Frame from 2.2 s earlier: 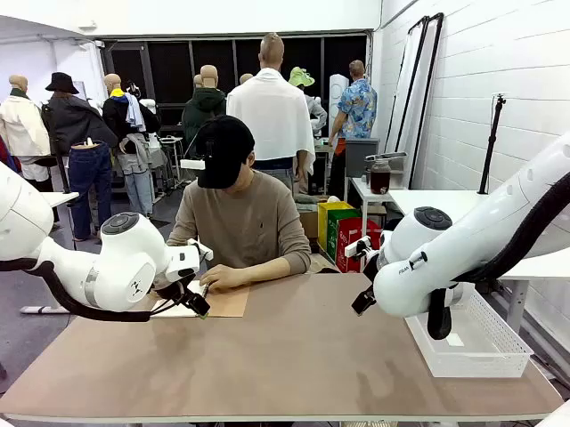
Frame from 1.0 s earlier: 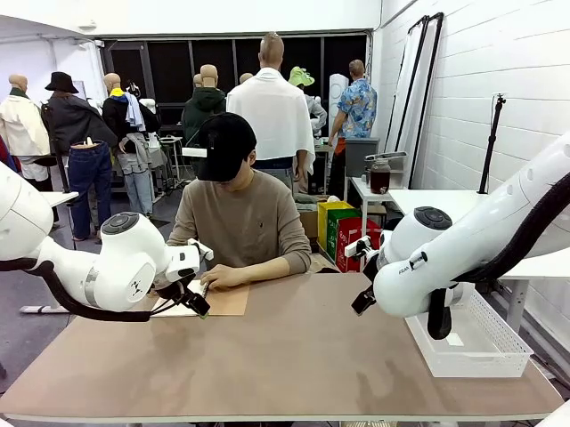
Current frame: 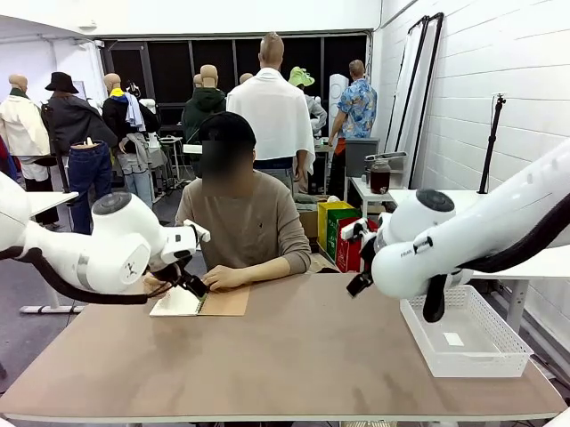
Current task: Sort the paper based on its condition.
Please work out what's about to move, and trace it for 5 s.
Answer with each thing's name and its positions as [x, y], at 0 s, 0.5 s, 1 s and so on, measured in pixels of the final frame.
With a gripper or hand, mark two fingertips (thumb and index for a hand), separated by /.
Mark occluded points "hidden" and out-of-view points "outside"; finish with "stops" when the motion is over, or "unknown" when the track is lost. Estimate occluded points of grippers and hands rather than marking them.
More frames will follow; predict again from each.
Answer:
orange pencil: hidden [162, 275] [165, 277] [168, 279] [172, 281] [174, 284] [175, 287] [175, 287] [174, 287] [172, 287] [169, 286]
hand on the left: [166, 285]/[160, 290] [166, 285]/[160, 289] [170, 287]/[165, 291] [175, 288]/[173, 293] [181, 290]/[180, 296] [183, 293]/[181, 298] [185, 296]/[182, 300] [185, 296]/[182, 301] [184, 295]/[181, 301] [182, 295]/[179, 301] [179, 294]/[175, 302]
hand on the right: [206, 278]/[201, 285] [205, 280]/[199, 289] [205, 281]/[199, 292] [205, 282]/[199, 295] [206, 283]/[199, 297] [204, 282]/[196, 299] stops
robot's left gripper: [205, 302]/[181, 288] [199, 268]/[174, 254] [193, 255]/[168, 241] [193, 245]/[171, 230] [188, 230]/[167, 215] [183, 229]/[160, 217] stops
robot's right gripper: [375, 281]/[352, 296] [375, 242]/[352, 256] [374, 231]/[351, 246] [372, 220]/[353, 233] [376, 211]/[357, 224] stops

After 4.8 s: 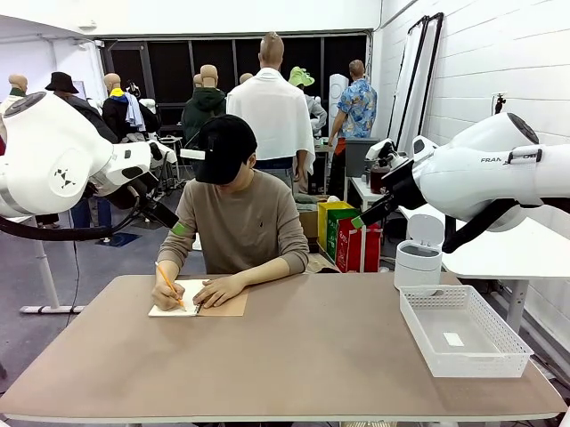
orange pencil: [171, 286] [167, 286] [166, 286] [165, 286] [163, 286] [162, 286] [161, 286] [159, 285] [155, 285] [153, 285] [151, 284]
hand on the left: [181, 294]/[177, 302] [177, 294]/[174, 302] [175, 294]/[172, 302] [175, 295]/[171, 302] [173, 295]/[170, 302] [172, 295]/[169, 302] [170, 294]/[167, 302] [168, 294]/[164, 302] [164, 294]/[160, 302] [161, 294]/[156, 302] [158, 294]/[153, 301]

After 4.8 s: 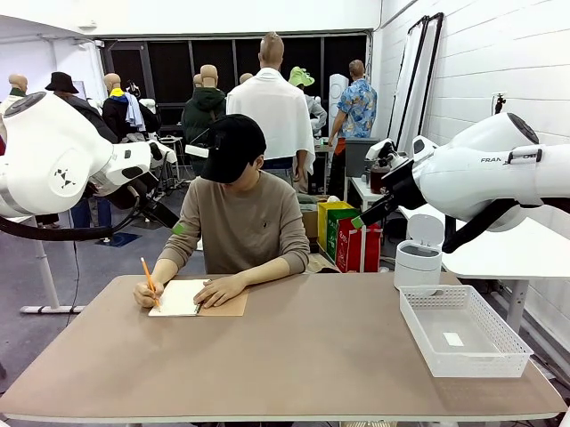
white notebook paper sheet: [179, 298] [179, 298] [179, 298] [179, 298] [179, 298] [179, 298] [179, 297] [178, 296] [189, 281] [201, 265] [207, 254]
orange pencil: [151, 285] [150, 284] [147, 280] [172, 278] [231, 283] [265, 292] [269, 296] stops
hand on the left: [159, 294]/[154, 302] [157, 294]/[152, 301] [152, 291]/[146, 295] [172, 284]/[166, 287] [187, 292]/[179, 299] [188, 298]/[184, 308] [192, 297]/[189, 310] [199, 296]/[192, 310] [212, 279]/[210, 292] [220, 259]/[225, 269] [225, 243]/[234, 251]
hand on the right: [203, 283]/[194, 302] [203, 283]/[194, 302] [203, 283]/[194, 302] [203, 274]/[201, 289] [234, 276]/[237, 284] [261, 287]/[267, 290] [239, 286]/[242, 292] [217, 289]/[211, 302] [215, 294]/[204, 309] stops

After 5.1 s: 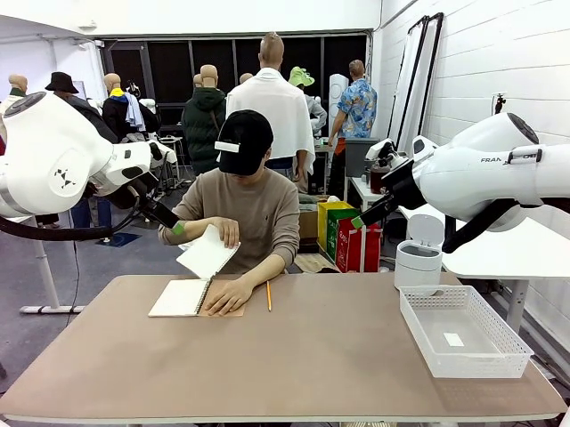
white notebook paper sheet: [208, 252] [223, 241] [219, 253] [218, 260] [224, 258] [236, 251] [265, 253] [286, 255] [297, 256] [303, 258] [307, 257]
hand on the left: [226, 239]/[236, 247] [228, 227]/[236, 230] [216, 244]/[220, 246] [208, 254]/[210, 257] [211, 252]/[212, 256] [216, 248]/[214, 254] [220, 260]/[217, 266] [223, 266]/[221, 272] stops
hand on the right: [216, 294]/[205, 309] [217, 291]/[207, 304] [223, 273]/[220, 281] [228, 262]/[229, 267] [236, 259]/[235, 265] [252, 256]/[248, 263] [281, 255]/[275, 262] [303, 254]/[294, 262] [312, 255]/[301, 262] [315, 256]/[305, 263] [318, 256]/[307, 262]
robot's right gripper: [374, 209]/[355, 223] [374, 209]/[355, 223] [374, 209]/[355, 223] [374, 209]/[355, 223] [374, 209]/[355, 223] [374, 209]/[355, 223] [374, 209]/[355, 223] [374, 209]/[355, 223] [375, 210]/[355, 223] [386, 228]/[361, 228] [387, 242]/[362, 234]

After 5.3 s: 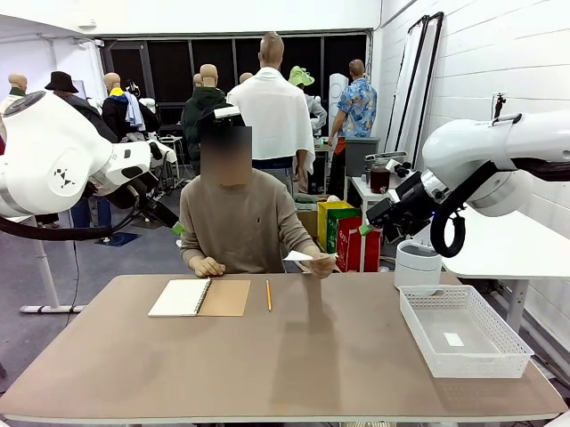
white notebook paper sheet: [310, 256] [310, 257] [311, 257] [312, 256] [312, 257] [312, 259] [313, 259] [313, 260] [313, 260] [313, 262] [334, 267]
hand on the right: [320, 255]/[309, 262] [320, 256]/[309, 262] [321, 256]/[310, 262] [321, 255]/[310, 262] [321, 256]/[310, 263] [321, 258]/[310, 265] [322, 259]/[311, 266] [321, 259]/[311, 267] [321, 259]/[311, 267] [321, 261]/[311, 269] [307, 268]/[301, 275]
robot's right gripper: [387, 240]/[362, 232] [383, 257]/[361, 238] [368, 265]/[356, 234] [356, 269]/[345, 238] [359, 268]/[348, 237] [344, 271]/[337, 239] [339, 275]/[332, 243] [333, 268]/[329, 248] [329, 261]/[329, 258] [326, 257]/[326, 257] [339, 254]/[338, 253]

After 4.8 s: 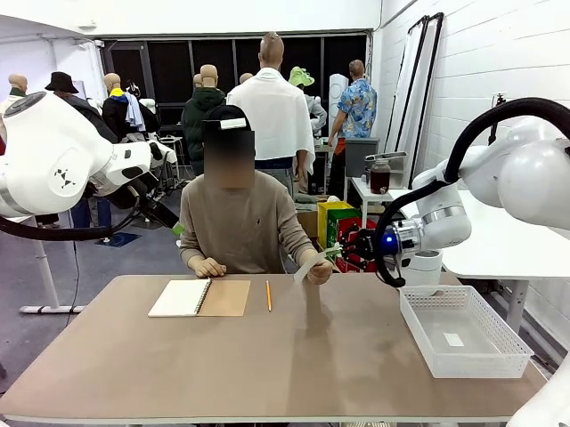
white notebook paper sheet: [313, 263] [364, 273] [407, 281] [413, 283] [423, 288] [448, 306] [450, 316] [450, 322] [452, 328] [455, 334] [464, 332]
orange pencil: [269, 296] [265, 293] [252, 285] [202, 258] [180, 272] [178, 278] [177, 278] [178, 278] [176, 278] [175, 283] [175, 286]
hand on the left: [224, 268]/[222, 273] [224, 266]/[222, 272] [221, 264]/[218, 270] [206, 258]/[201, 264] [186, 281]/[183, 284] [186, 287]/[183, 291] [185, 287]/[185, 292] [186, 287]/[185, 292] [186, 289]/[185, 294] [187, 294]/[184, 299] [189, 297]/[186, 302]
hand on the right: [321, 264]/[311, 271] [286, 274]/[285, 280] [252, 277]/[256, 283] [215, 254]/[216, 262] [211, 271]/[207, 281] [212, 269]/[209, 277] [216, 266]/[216, 275] [209, 272]/[205, 283] [206, 264]/[204, 272] [204, 257]/[202, 264] [200, 269]/[200, 277]
robot's right gripper: [326, 252]/[326, 252] [375, 263]/[375, 263] [415, 270]/[415, 269] [415, 270]/[415, 270] [430, 276]/[430, 276] [456, 295]/[456, 295] [455, 308]/[455, 307] [463, 319]/[463, 319] [466, 322]/[465, 321] [475, 328]/[456, 320] [486, 322]/[449, 308]

